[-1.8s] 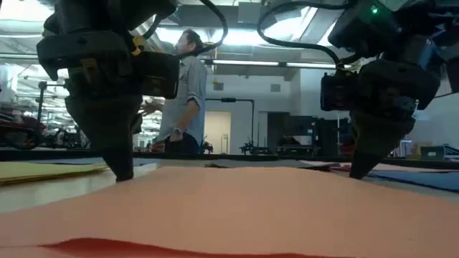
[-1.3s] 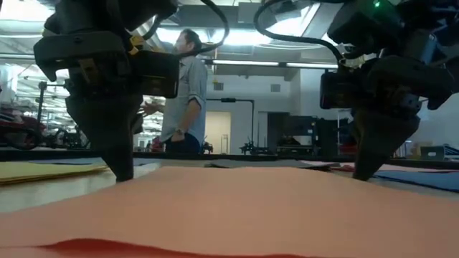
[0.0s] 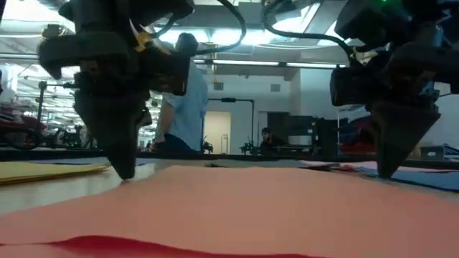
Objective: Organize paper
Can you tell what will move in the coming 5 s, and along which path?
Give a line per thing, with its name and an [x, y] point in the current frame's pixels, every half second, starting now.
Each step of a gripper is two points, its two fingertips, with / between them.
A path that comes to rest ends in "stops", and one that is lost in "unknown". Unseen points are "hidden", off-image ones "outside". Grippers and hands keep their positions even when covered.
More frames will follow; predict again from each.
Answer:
orange paper sheet: [245, 211] [245, 211] [245, 211] [243, 214] [240, 217] [237, 218] stops
left gripper: [125, 179]/[130, 177] [195, 136]/[199, 134] [192, 158]/[198, 156] [192, 162]/[197, 161] [192, 166]/[196, 165] [191, 168]/[195, 167] [186, 168]/[191, 167] [171, 165]/[175, 164] [141, 163]/[145, 162] [111, 162]/[116, 160] [96, 162]/[100, 161]
right gripper: [386, 178]/[382, 176] [339, 165]/[334, 163] [315, 160]/[311, 158] [316, 164]/[310, 163] [317, 169]/[309, 167] [321, 171]/[312, 169] [322, 171]/[314, 170] [322, 171]/[314, 170] stops

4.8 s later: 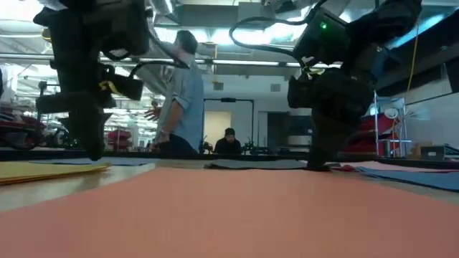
blue paper sheet: [99, 161] [99, 161] [99, 161] [102, 161] [104, 158] [116, 149] [131, 135] [162, 106] [189, 86] [242, 71] [309, 64]
left gripper: [93, 161]/[98, 159] [99, 164]/[105, 163] [115, 166]/[120, 164] [138, 166]/[143, 164] [149, 158]/[153, 156] [158, 133]/[162, 131] [160, 99]/[164, 96] [180, 43]/[184, 40] outside outside outside
right gripper: [316, 171]/[309, 169] [321, 171]/[313, 170] [321, 171]/[313, 170] [321, 171]/[313, 170] [321, 171]/[315, 170] [324, 167]/[316, 163] [337, 129]/[313, 121] [326, 71]/[312, 57] [317, 46]/[317, 28] [334, 33]/[333, 15] outside

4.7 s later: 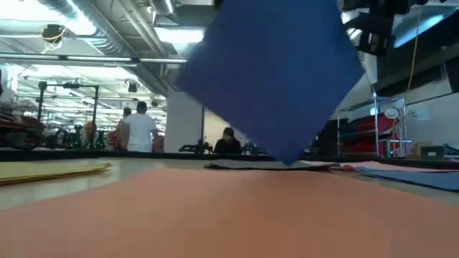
blue paper sheet: [273, 63] [332, 65] [396, 77] [425, 153] [427, 178] [433, 179] [429, 176] [424, 178] stops

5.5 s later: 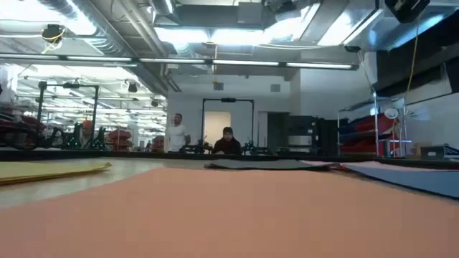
right gripper: outside outside [346, 52]/[341, 47] [359, 88]/[353, 84] [376, 134]/[370, 130] [393, 179]/[386, 176] [436, 194]/[430, 191] [458, 194]/[456, 190] [458, 150]/[457, 147] [392, 144]/[387, 142] [392, 156]/[387, 154]

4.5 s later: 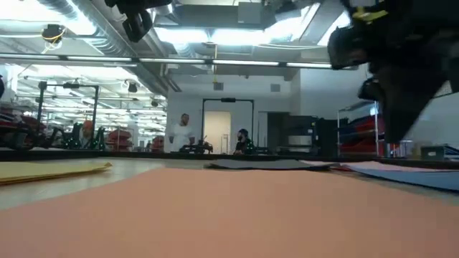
left gripper: outside outside outside [172, 18]/[173, 13] [172, 18]/[173, 13] [172, 20]/[172, 15] [171, 21]/[172, 16] [171, 21]/[172, 16] [172, 20]/[173, 15] [174, 13]/[175, 8] [175, 8]/[176, 3]
right gripper: [392, 144]/[387, 142] [392, 156]/[387, 154] [376, 164]/[372, 162] [358, 171]/[354, 169] [351, 174]/[347, 172] [359, 175]/[354, 172] [377, 159]/[372, 157] [400, 134]/[395, 131] [418, 113]/[414, 110] outside outside

